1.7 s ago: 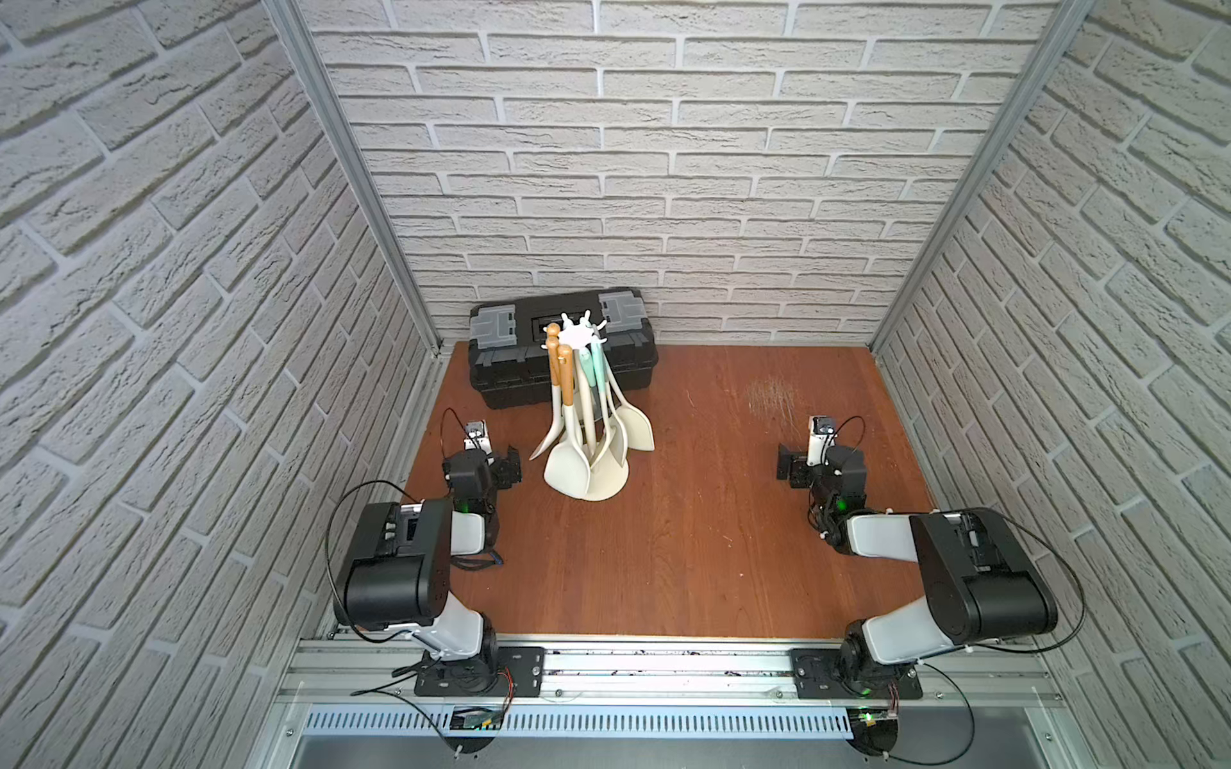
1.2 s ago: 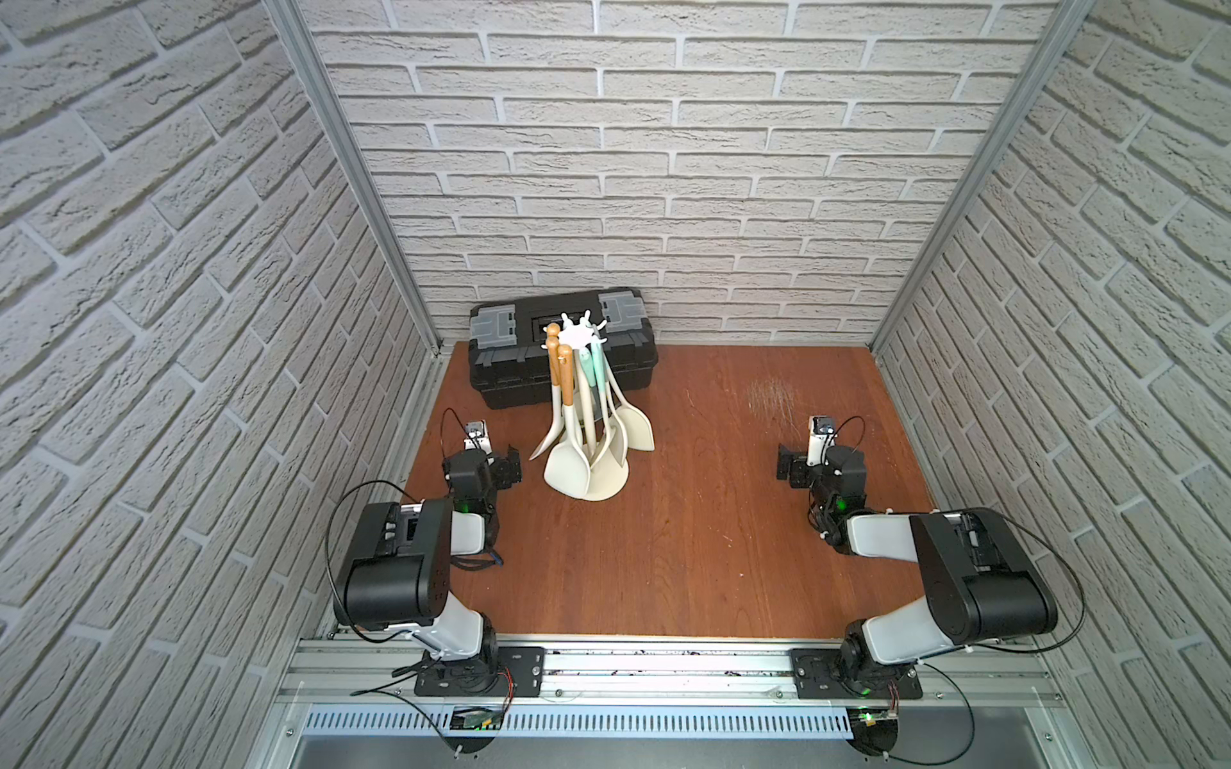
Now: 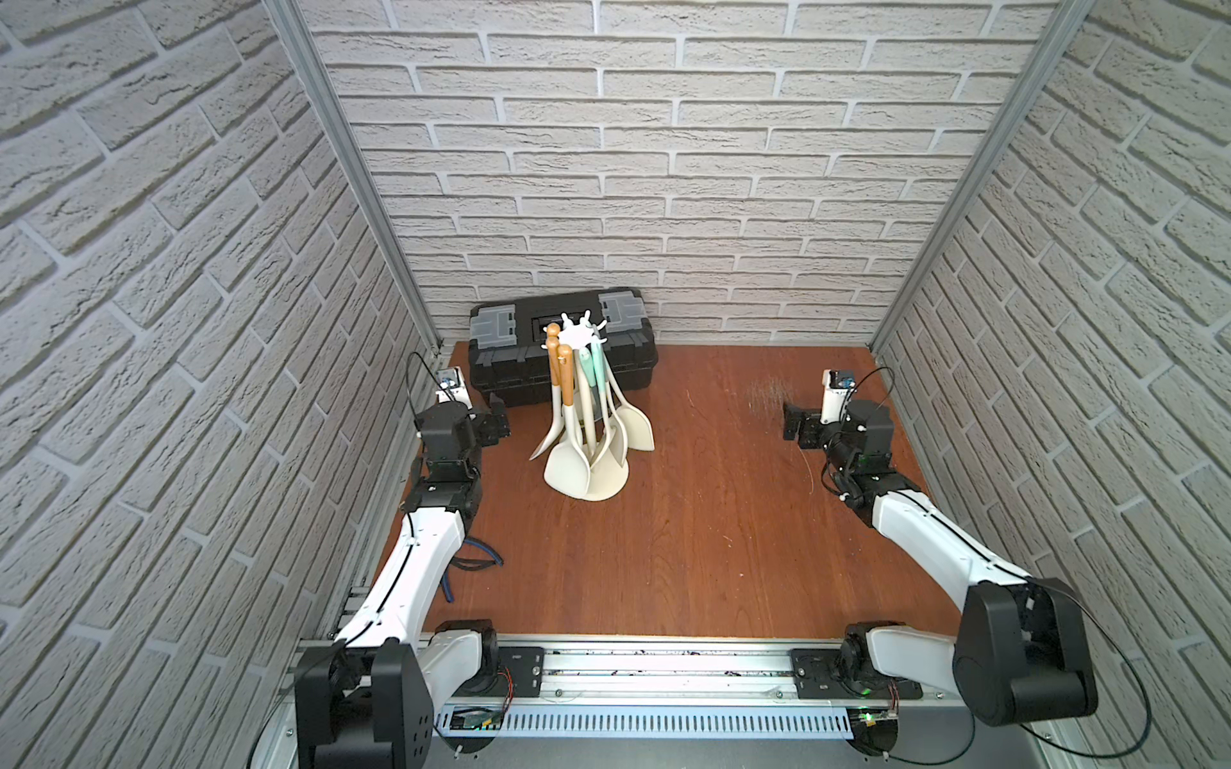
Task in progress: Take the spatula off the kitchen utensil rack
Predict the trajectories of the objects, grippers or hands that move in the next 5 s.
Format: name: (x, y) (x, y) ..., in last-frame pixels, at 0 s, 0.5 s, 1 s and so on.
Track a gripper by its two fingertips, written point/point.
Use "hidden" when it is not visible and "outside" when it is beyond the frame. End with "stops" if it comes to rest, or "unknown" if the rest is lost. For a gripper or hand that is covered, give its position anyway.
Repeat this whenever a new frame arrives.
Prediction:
robot's left gripper: (439, 408)/(492, 398) (494, 449)/(539, 446) (510, 450)/(549, 453) (522, 421)/(554, 423) (521, 383)/(553, 384) (512, 375)/(547, 375) (514, 373)/(549, 374) (520, 371)/(554, 371) stops
robot's right gripper: (785, 405)/(832, 405) (740, 417)/(773, 415) (630, 431)/(654, 415) (589, 425)/(605, 415) (590, 398)/(605, 391) (594, 388)/(599, 386) (597, 389)/(601, 387) (593, 397)/(597, 394) (594, 401)/(598, 398) (608, 397)/(612, 395) (616, 396)/(620, 394)

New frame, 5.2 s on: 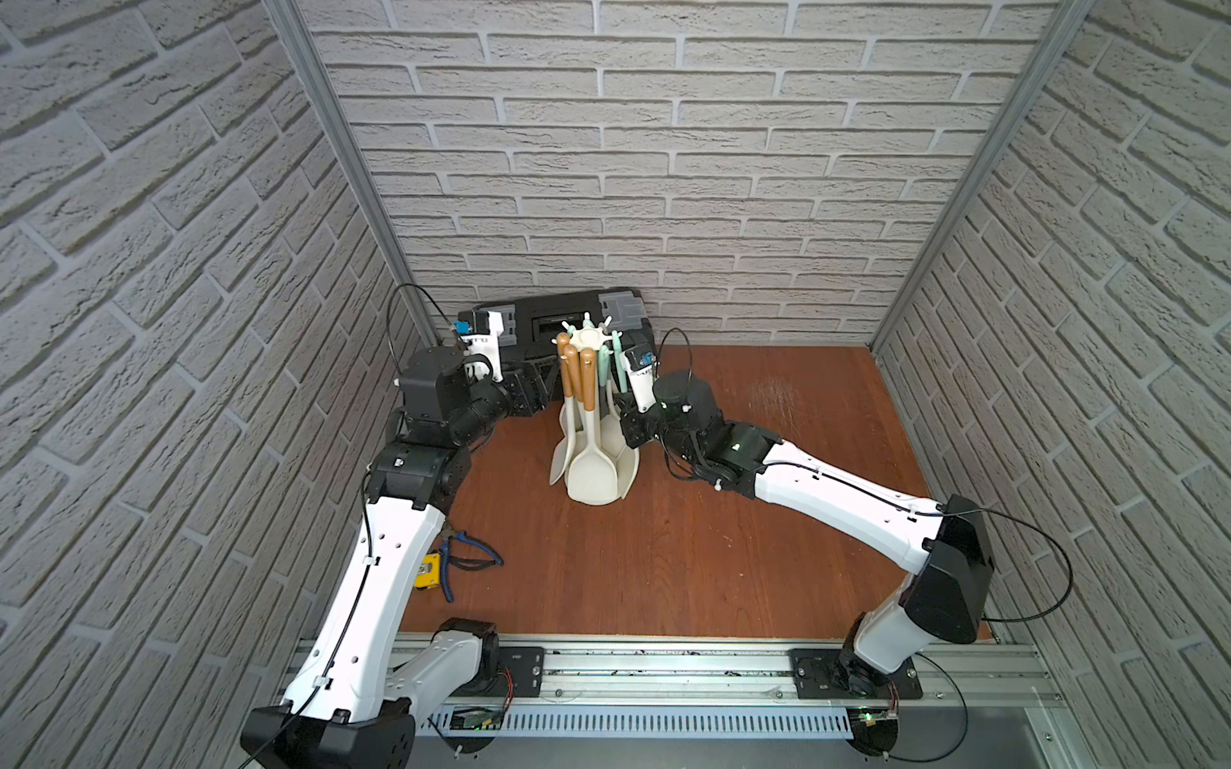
cream spatula with mint handle: (621, 423) (623, 423) (625, 421) (644, 420) (657, 438) (660, 473) (666, 493) (679, 498) (688, 505) (695, 501) (677, 508)
robot's left gripper: (524, 363)/(557, 362) (533, 337)/(569, 333) (531, 339)/(568, 335) (527, 341)/(566, 337) (531, 341)/(576, 342) (533, 416)/(567, 427) (640, 509)/(669, 526) (678, 477)/(700, 483) (685, 484)/(700, 488) (693, 483)/(697, 484) (674, 500)/(679, 501)
robot's right gripper: (618, 395)/(622, 393) (617, 395)/(622, 393) (620, 391)/(625, 389) (637, 387)/(641, 386) (659, 411)/(663, 409) (658, 444)/(660, 443) (657, 458)/(658, 456) (671, 462)/(673, 460) (682, 471)/(684, 470) (690, 467)/(706, 463) (746, 466)/(771, 466)

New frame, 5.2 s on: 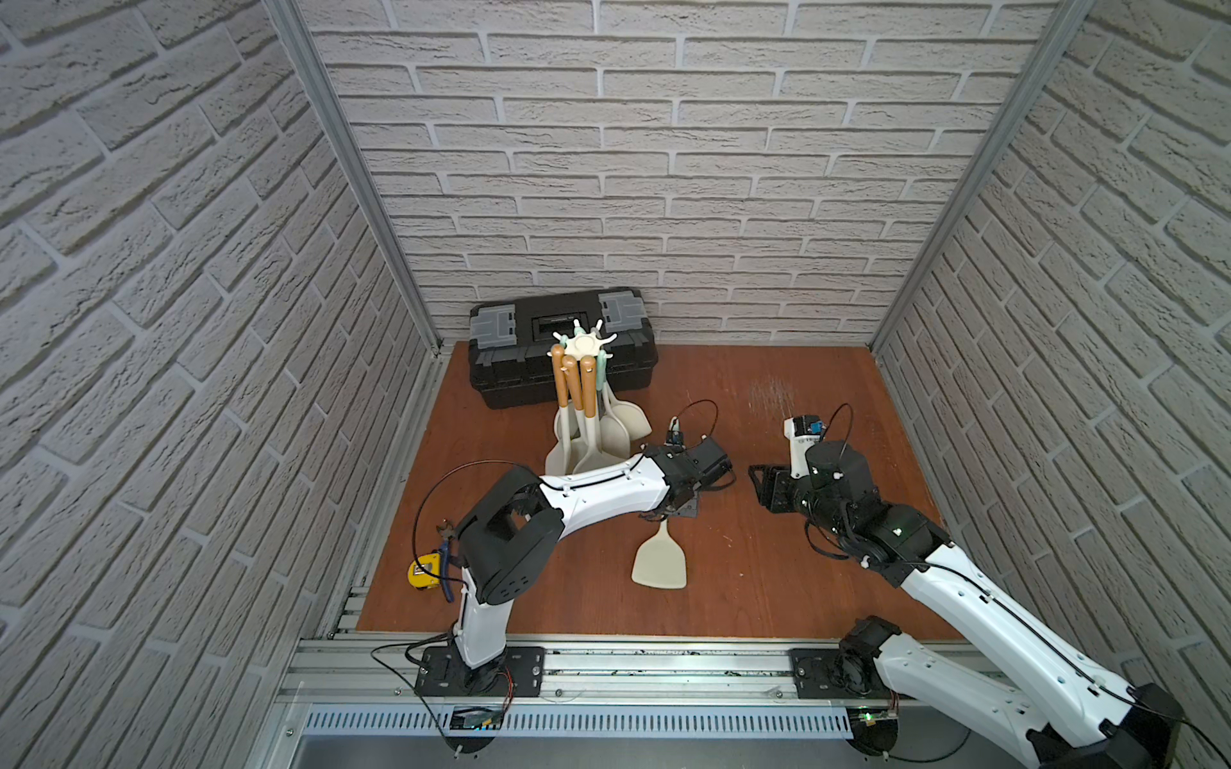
robot's left gripper: (664, 498)/(668, 499) (659, 490)/(663, 490) (652, 490)/(662, 491) (666, 470)/(678, 472) (634, 442)/(650, 449) (506, 455)/(538, 457) (514, 445)/(540, 438) (521, 438)/(545, 432) stops
robot's right gripper: (750, 470)/(775, 469) (750, 473)/(775, 473) (748, 476)/(773, 475) (747, 474)/(772, 472) (719, 453)/(736, 450) (635, 454)/(651, 446) (609, 451)/(627, 442) (582, 445)/(603, 434) (576, 437)/(596, 430) (584, 433)/(588, 431) (588, 441)/(592, 439)

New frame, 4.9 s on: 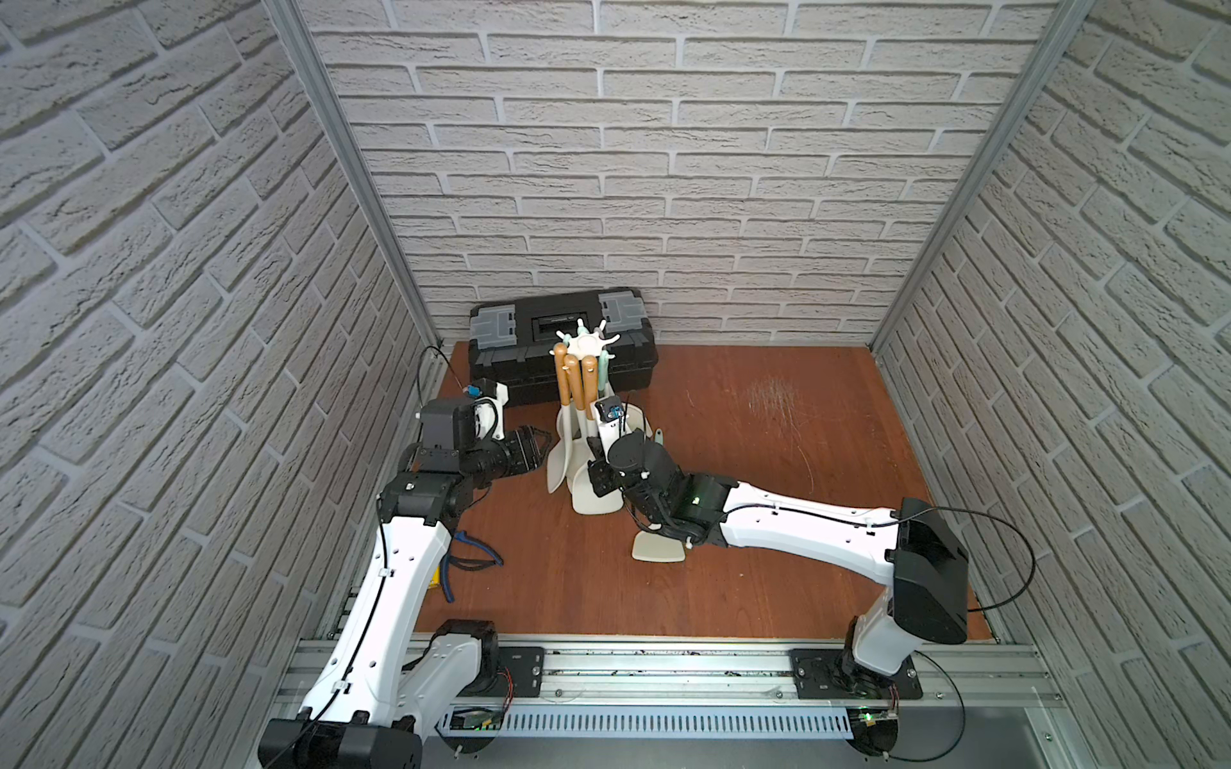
cream spatula with wooden handle: (594, 442) (592, 452) (592, 453) (608, 455) (667, 464) (725, 464) (715, 504) (702, 506) (694, 494) stops
robot's left gripper: (526, 443)/(550, 437) (525, 444)/(550, 439) (527, 444)/(551, 439) (527, 444)/(553, 440) (568, 444)/(592, 453) (558, 439)/(585, 445) (550, 448)/(579, 452) (549, 452)/(578, 456) (545, 454)/(574, 457) (544, 454)/(574, 456) (518, 409)/(551, 411)
robot's right gripper: (590, 439)/(595, 437) (586, 447)/(590, 445) (586, 449)/(590, 446) (597, 450)/(601, 447) (662, 463)/(666, 460) (721, 454)/(726, 454) (714, 489)/(718, 488) (700, 490)/(704, 490) (691, 481)/(695, 481) (688, 482)/(702, 483) (682, 432)/(697, 432)

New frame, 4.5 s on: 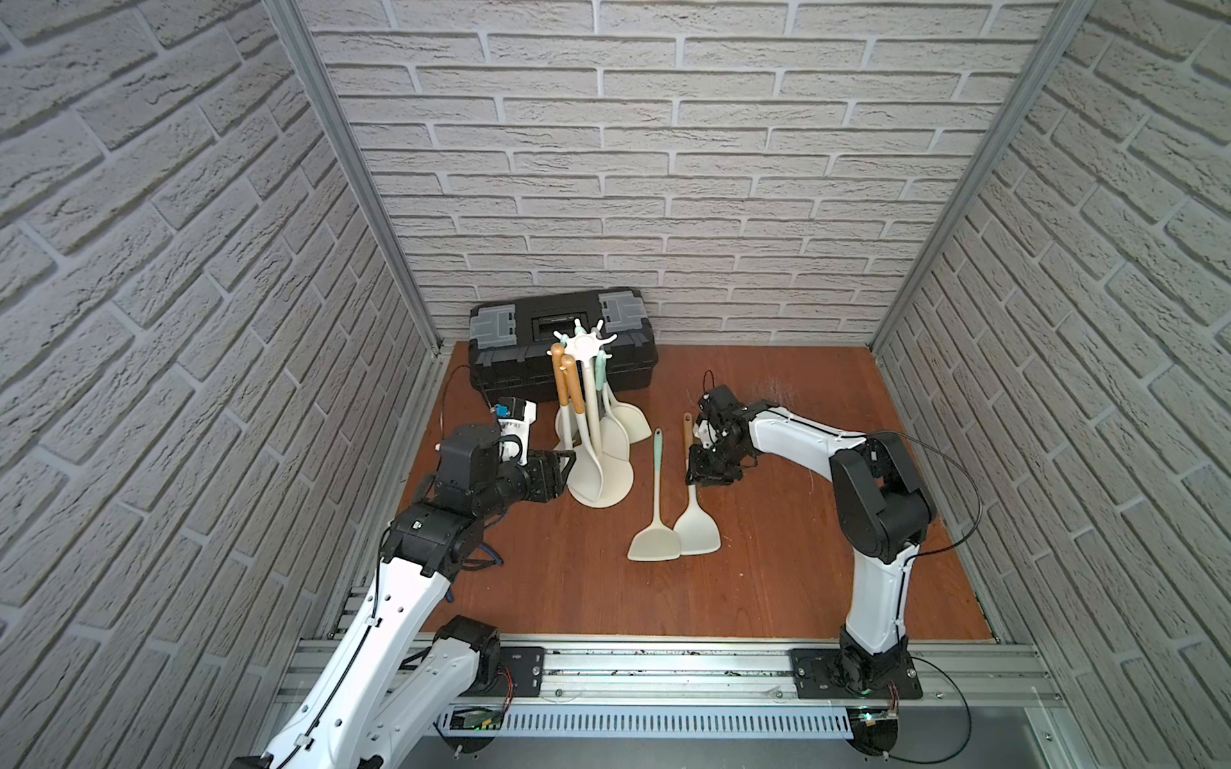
robot's left gripper: (544, 454)/(574, 456) (518, 409)/(551, 411) (510, 371)/(542, 368) (523, 350)/(552, 347) (537, 343)/(561, 336) (543, 344)/(566, 338) (551, 346)/(573, 341) stops
robot's right gripper: (688, 482)/(702, 483) (682, 432)/(697, 432) (623, 421)/(640, 414) (596, 398)/(612, 388) (586, 383)/(603, 373) (589, 374)/(603, 366) (590, 366)/(602, 359) (603, 358)/(606, 357) (605, 359)/(609, 358) (594, 357)/(610, 349) (598, 348)/(602, 346)

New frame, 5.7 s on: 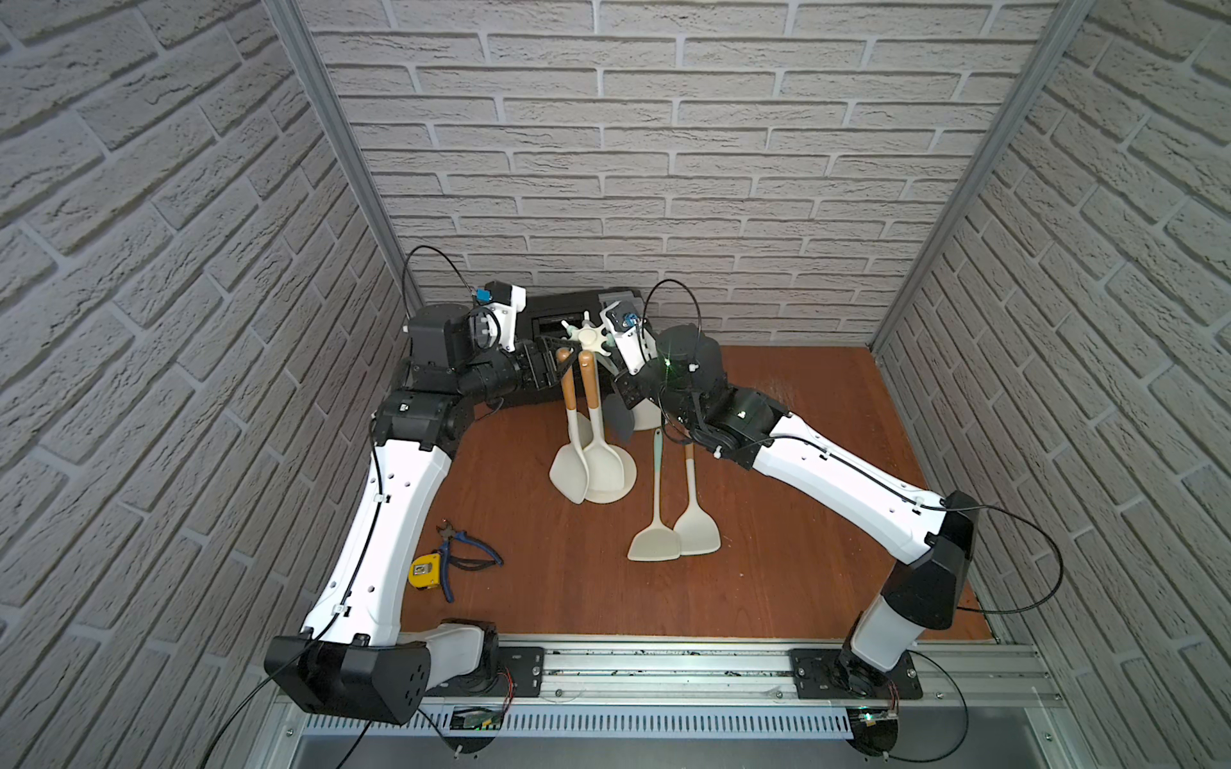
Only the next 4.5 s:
cream turner with wooden handle: (569, 433) (568, 434) (573, 449) (583, 474) (591, 496) (596, 503) stops
robot's left gripper: (555, 352)/(578, 348) (555, 352)/(578, 348) (555, 356)/(578, 352) (556, 356)/(578, 353) (555, 357)/(577, 353) (550, 359)/(574, 355) (546, 371)/(573, 370) (547, 413)/(574, 424) (618, 516)/(636, 549) (690, 491)/(702, 522)
robot's right gripper: (609, 347)/(613, 344) (608, 351)/(612, 348) (615, 349)/(618, 346) (620, 346)/(624, 344) (618, 344)/(622, 342) (604, 351)/(618, 347) (604, 375)/(627, 366) (645, 398)/(668, 387) (700, 461)/(725, 456) (759, 465)/(787, 466)

